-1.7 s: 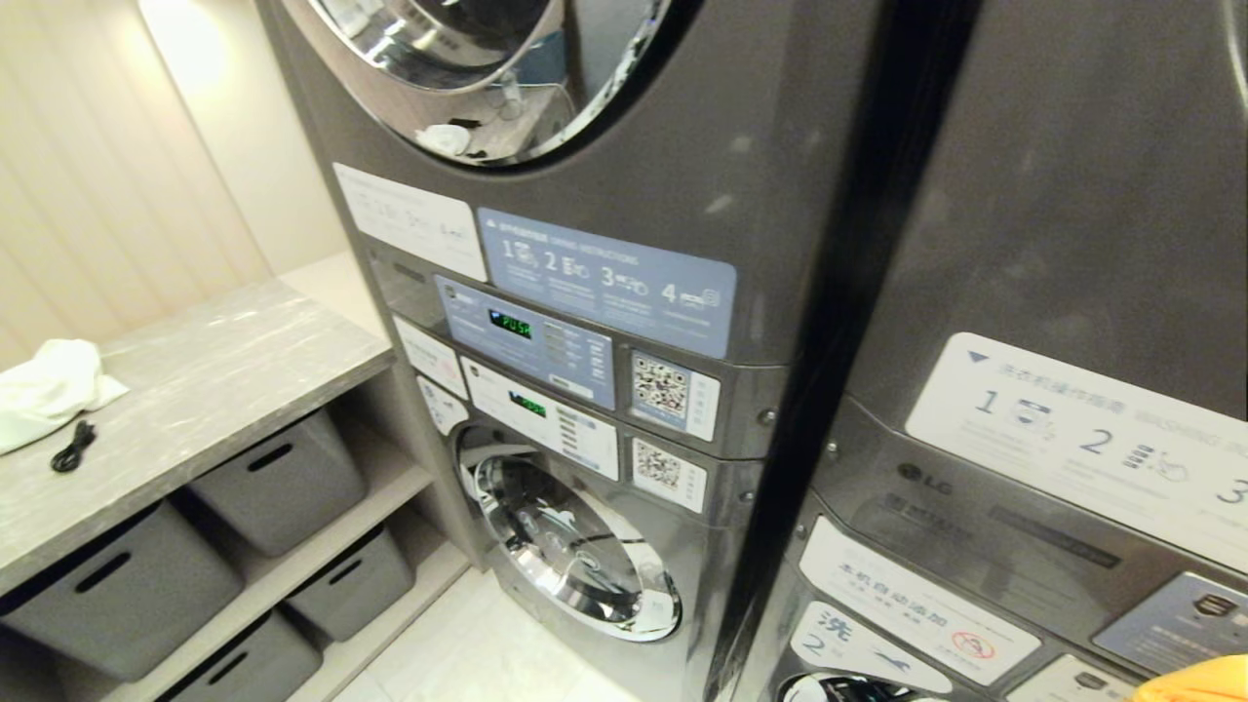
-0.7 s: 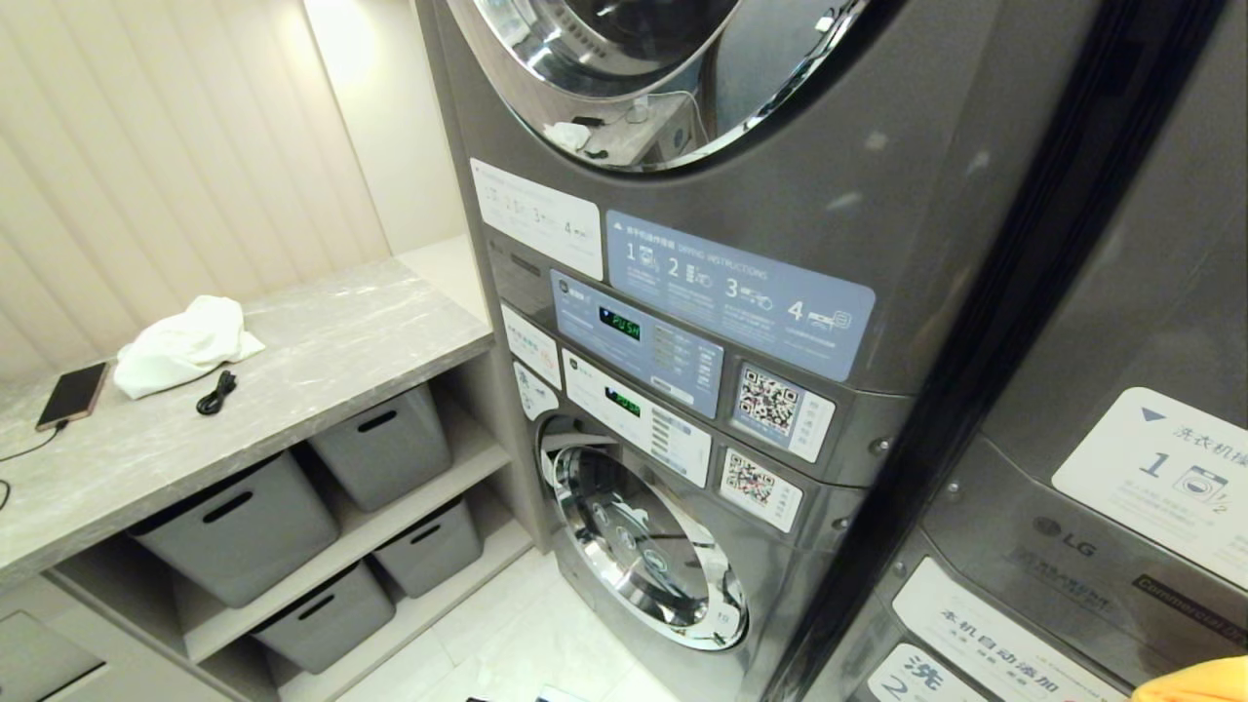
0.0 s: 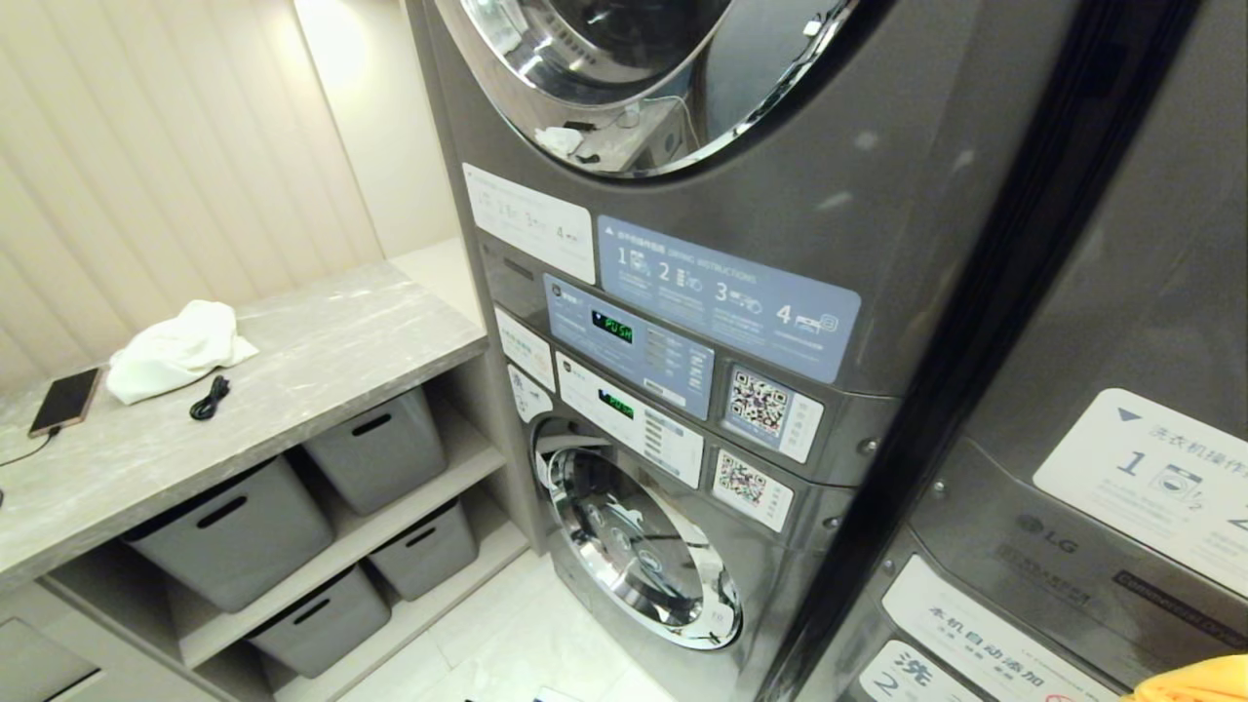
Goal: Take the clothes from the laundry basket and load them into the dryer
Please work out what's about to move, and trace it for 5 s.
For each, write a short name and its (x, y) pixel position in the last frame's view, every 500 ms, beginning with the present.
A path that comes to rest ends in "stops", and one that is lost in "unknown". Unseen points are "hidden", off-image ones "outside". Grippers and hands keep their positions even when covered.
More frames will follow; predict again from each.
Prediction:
yellow cloth: (1195, 684) (1195, 684) (1193, 684) (1195, 684) (1195, 684) (1197, 684) (1196, 684) (1238, 681) hidden hidden hidden

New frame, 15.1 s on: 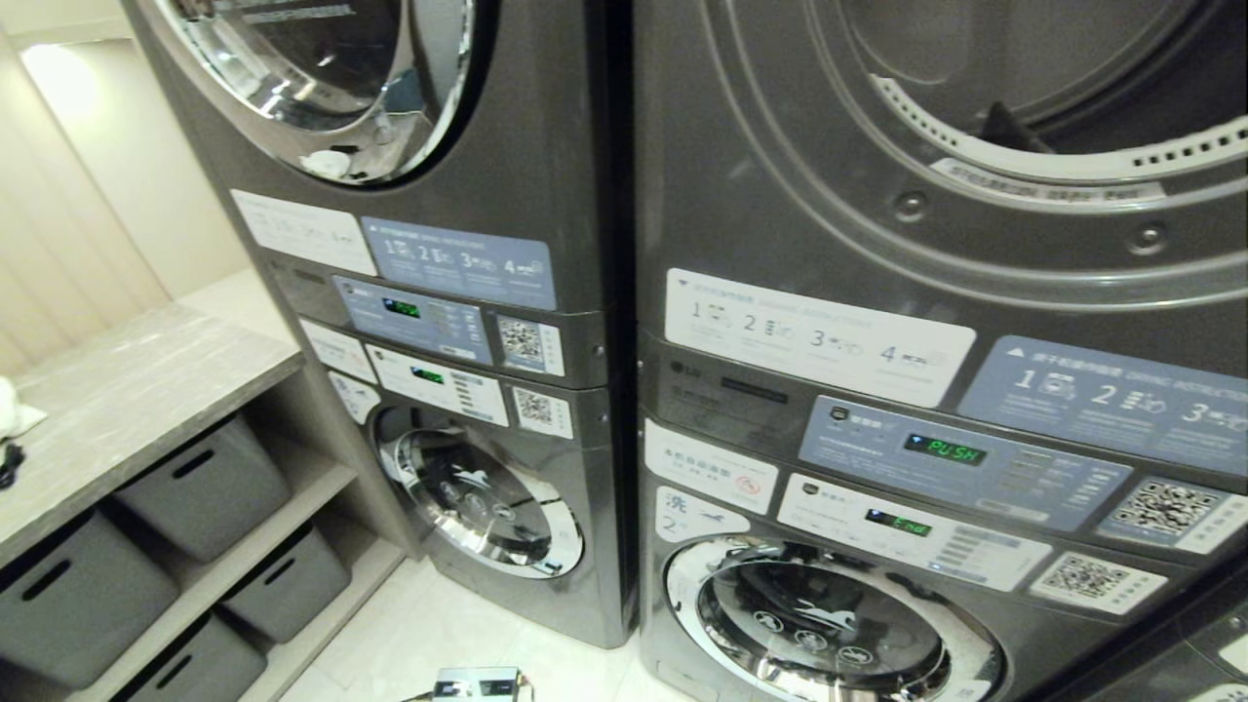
round glass dryer door: hidden (1209, 127) (1110, 138) (1087, 136) (1075, 137) (1054, 138) (1016, 139) (976, 140) (936, 140) (932, 144) (927, 145)

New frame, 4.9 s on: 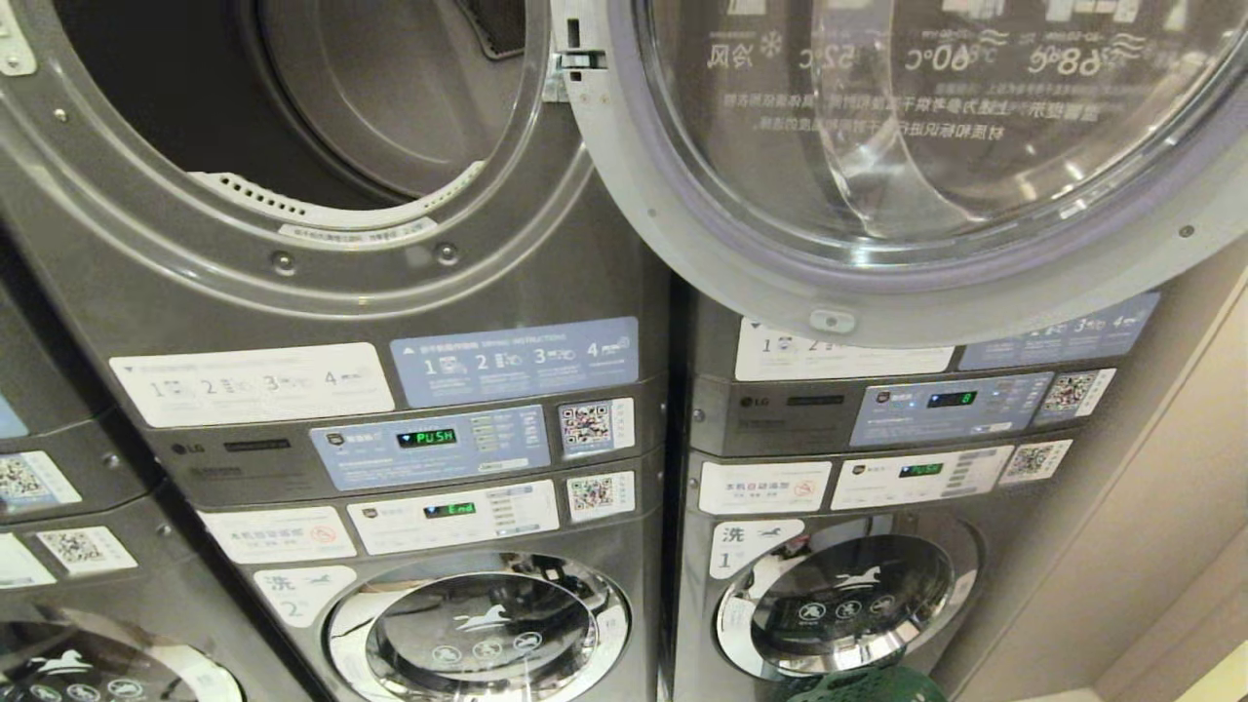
round glass dryer door: (930, 144) (917, 146) (917, 146) (917, 146) (917, 146) (917, 146) (926, 168) (749, 239) (594, 215) (441, 183) (289, 152)

